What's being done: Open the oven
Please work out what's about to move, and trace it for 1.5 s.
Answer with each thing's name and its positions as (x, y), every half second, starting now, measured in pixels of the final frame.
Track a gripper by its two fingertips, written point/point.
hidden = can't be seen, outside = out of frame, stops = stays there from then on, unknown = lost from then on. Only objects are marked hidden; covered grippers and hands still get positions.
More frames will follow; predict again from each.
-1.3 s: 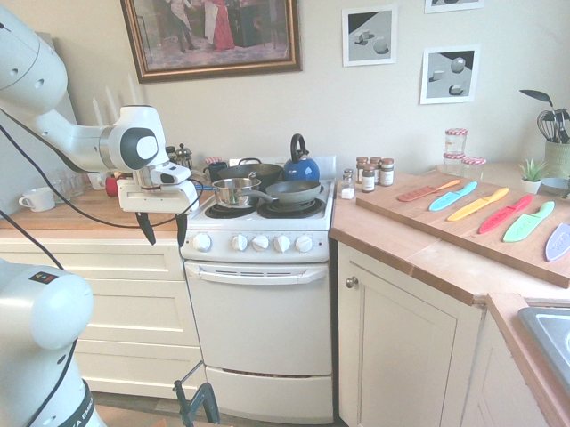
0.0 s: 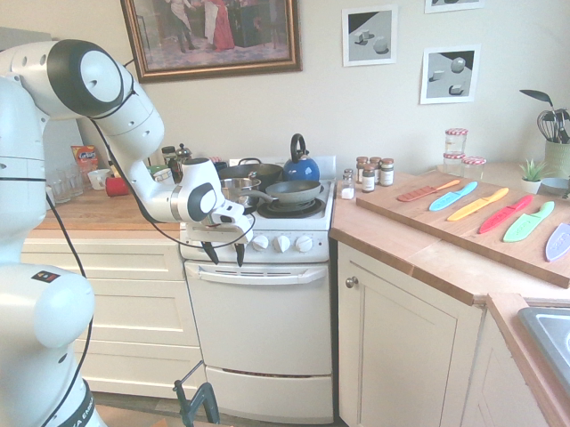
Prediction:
white oven door: (261, 318) (261, 318) (259, 323) (253, 335)
robot gripper: (216, 263)/(240, 266) (223, 271)/(248, 273) (226, 292)/(253, 293) (225, 332)/(255, 333)

